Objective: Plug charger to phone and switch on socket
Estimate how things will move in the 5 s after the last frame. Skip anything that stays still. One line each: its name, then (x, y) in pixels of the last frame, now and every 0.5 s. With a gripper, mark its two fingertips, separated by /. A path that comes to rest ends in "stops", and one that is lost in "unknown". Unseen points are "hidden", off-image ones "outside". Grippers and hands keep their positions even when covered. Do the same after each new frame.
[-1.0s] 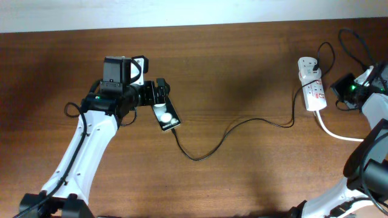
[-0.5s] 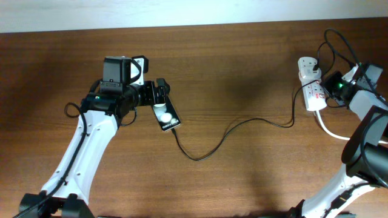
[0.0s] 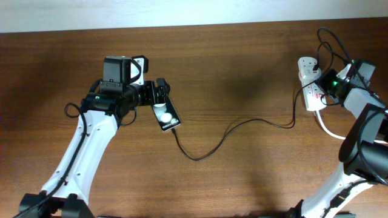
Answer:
robot's left gripper: (141, 91)/(168, 88) (141, 92)/(168, 89) (141, 92)/(168, 89) (141, 98)/(168, 95) (134, 99)/(163, 97) (134, 99)/(163, 97) (134, 99)/(163, 97) (134, 99)/(163, 97) (134, 99)/(163, 97) (134, 99)/(163, 97) (127, 97)/(158, 97)
robot's right gripper: (318, 80)/(318, 80) (316, 81)/(316, 81) (314, 83)/(314, 83) (343, 83)/(343, 83) (284, 100)/(289, 99) (269, 112)/(299, 105) (269, 112)/(299, 106) (268, 115)/(300, 108) (266, 119)/(301, 112) stops

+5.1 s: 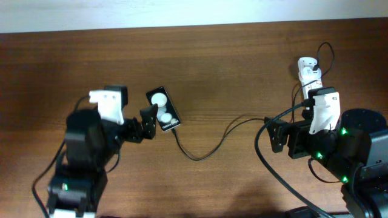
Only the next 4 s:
robot's left gripper: (124, 102)/(155, 105) (122, 135)/(149, 136) (101, 137)/(128, 132) (98, 143)/(124, 134) stops
robot's right gripper: (266, 119)/(301, 112) (266, 120)/(301, 112) (266, 120)/(301, 112) (266, 120)/(301, 112) (270, 118)/(306, 111) (262, 136)/(294, 127) (260, 133)/(291, 125) (258, 137)/(288, 128) (258, 137)/(288, 128)

